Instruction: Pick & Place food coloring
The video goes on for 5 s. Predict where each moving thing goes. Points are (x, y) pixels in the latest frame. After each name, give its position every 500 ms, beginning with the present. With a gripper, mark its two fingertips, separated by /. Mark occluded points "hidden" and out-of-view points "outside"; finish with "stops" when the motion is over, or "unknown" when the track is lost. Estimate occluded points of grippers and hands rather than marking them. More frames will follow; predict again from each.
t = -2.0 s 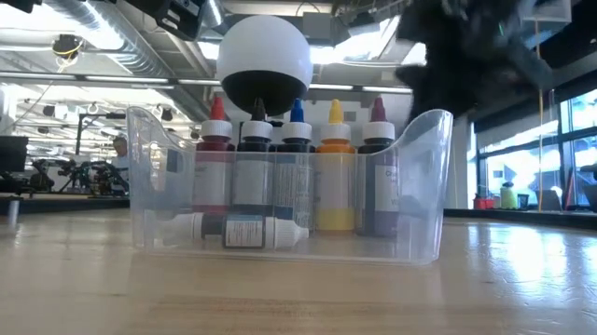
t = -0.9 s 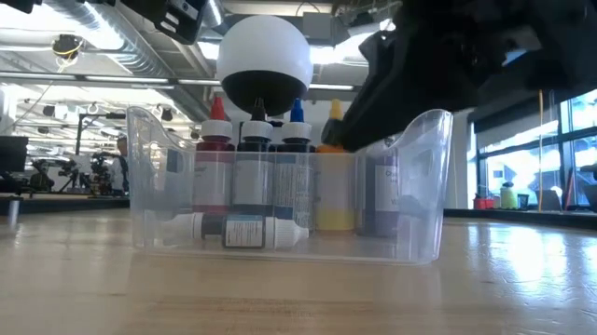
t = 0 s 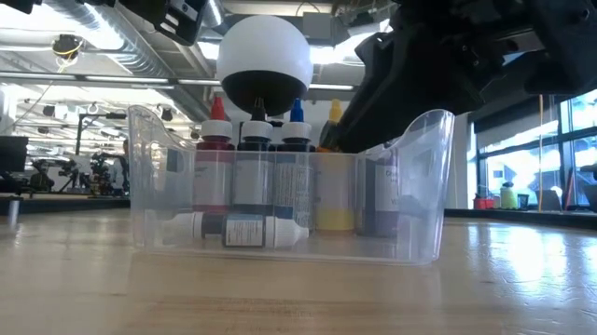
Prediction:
small green-label food coloring bottle: (354, 138) (337, 214) (334, 229) stops
robot's left gripper: outside outside outside (208, 26)/(193, 4) (188, 105)/(188, 101) (188, 172)/(192, 172) (192, 207)/(197, 207) (190, 213)/(194, 214) (190, 214)/(193, 215) (174, 180)/(177, 180) (217, 44)/(216, 36)
robot's right gripper: (345, 151)/(336, 145) (362, 39)/(345, 48) (545, 3)/(505, 22) (468, 129)/(461, 131) (452, 133)/(448, 136) (445, 128)/(442, 132) stops

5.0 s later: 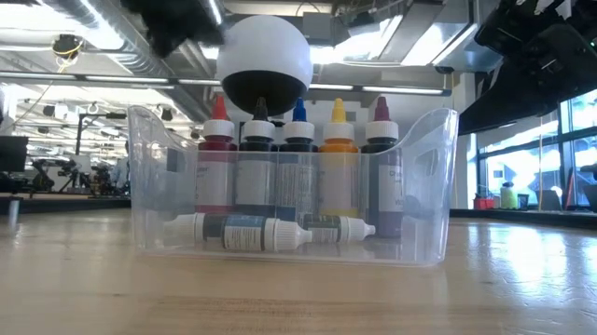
small pink-red food coloring bottle: (190, 39) (207, 20) (243, 114) (244, 115) (241, 225) stops
robot's left gripper: (217, 44)/(216, 36) (238, 5)/outside (241, 120)/(233, 114) (243, 120)/(233, 114) (246, 120)/(235, 114) (258, 41)/(253, 29) (211, 31)/(206, 19) (201, 54)/(197, 42) stops
robot's right gripper: (447, 131)/(443, 134) (446, 131)/(443, 133) (447, 131)/(443, 134) (446, 130)/(444, 134) (443, 128)/(442, 133) (425, 155)/(429, 158) (401, 190)/(412, 190) (397, 226)/(408, 222) (400, 227)/(404, 225) (392, 155)/(394, 156) (372, 8)/(369, 17)

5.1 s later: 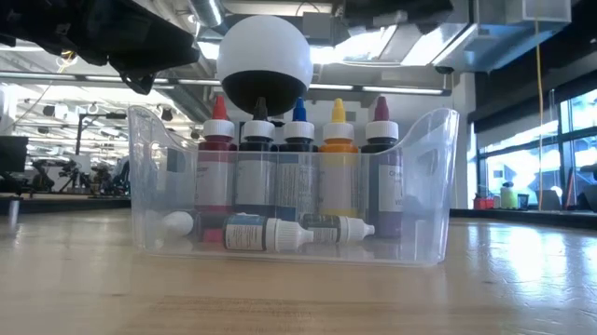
small dark red food coloring bottle: (377, 13) (385, 128) (383, 130) (390, 161) (399, 200) (409, 239) stops
robot's left gripper: (199, 55)/(193, 43) (199, 55)/(192, 43) (199, 55)/(192, 43) (199, 55)/(192, 43) (195, 50)/(187, 38) (192, 141)/(192, 136) (194, 177)/(196, 175) (196, 206)/(199, 205) (191, 219)/(194, 219) (190, 221)/(192, 221) (204, 179)/(204, 177)
robot's right gripper: (369, 16)/(364, 26) (379, 140)/(375, 141) (379, 144)/(374, 144) (381, 145)/(374, 145) outside (472, 60)/(461, 72) (456, 71)/(447, 81) (456, 72)/(447, 82) (456, 73)/(447, 82) (457, 75)/(448, 84) (460, 82)/(450, 89)

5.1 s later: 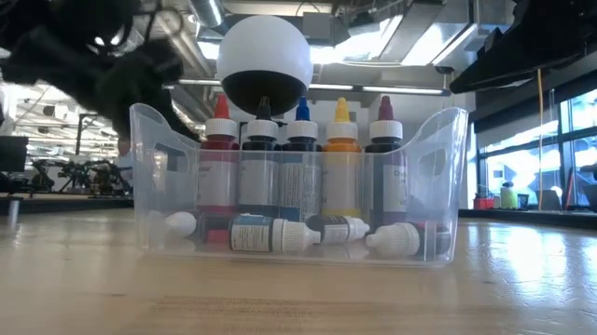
small black food coloring bottle: hidden (206, 81) (213, 19) (281, 78) (285, 161) (285, 174) (284, 229) (278, 229) stops
robot's left gripper: (208, 157)/(209, 154) (211, 41)/(207, 31) outside (286, 126)/(281, 120) (281, 166)/(277, 165) (283, 164)/(279, 163) (288, 122)/(284, 115) outside (200, 42)/(190, 29) (202, 49)/(193, 37) (202, 50)/(193, 38)
robot's right gripper: (459, 82)/(450, 89) (460, 81)/(450, 89) (454, 81)/(447, 88) (455, 81)/(447, 88) (454, 79)/(447, 87) (455, 79)/(447, 87) (454, 80)/(447, 88) (431, 133)/(428, 135) (404, 171)/(403, 171) (397, 199)/(395, 195) (383, 222)/(378, 215)

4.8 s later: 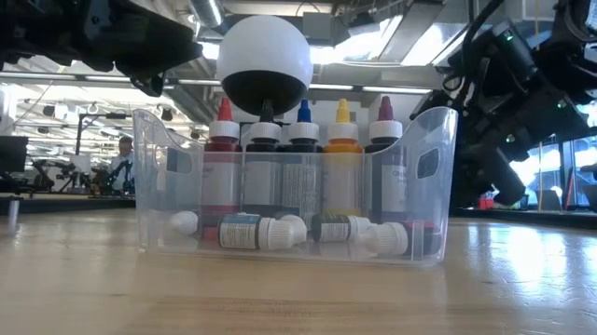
small teal food coloring bottle: hidden hidden hidden hidden hidden (384, 68) (387, 106) (392, 100) (380, 58) (346, 79) (329, 135)
robot's right gripper: (393, 215)/(386, 208) (378, 230)/(373, 225) (378, 230)/(376, 228) (394, 182)/(393, 181) (392, 34)/(390, 37) (391, 71)/(387, 73) (400, 115)/(393, 116) (415, 128)/(405, 129) (402, 72)/(390, 74) (366, 80)/(349, 72) (359, 152)/(339, 140)

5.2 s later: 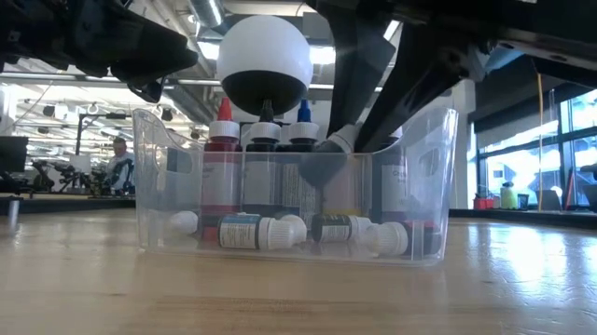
small teal food coloring bottle: (330, 155) (337, 163) (331, 150) (332, 199) (343, 231) (351, 234) stops
robot's left gripper: (197, 58)/(187, 46) (197, 58)/(187, 46) (197, 58)/(187, 46) (197, 58)/(187, 46) (197, 58)/(187, 46) (198, 56)/(187, 49) (196, 123)/(196, 123) (201, 141)/(207, 135) (198, 153)/(206, 142) (198, 158)/(208, 147) (205, 176)/(219, 169)
robot's right gripper: (357, 154)/(337, 142) (363, 157)/(342, 146) (357, 145)/(336, 134) (355, 159)/(331, 147) (388, 59)/(358, 49) outside (521, 18)/(489, 37) (468, 51)/(451, 65) (447, 63)/(435, 74) (441, 66)/(431, 77) (441, 67)/(431, 78)

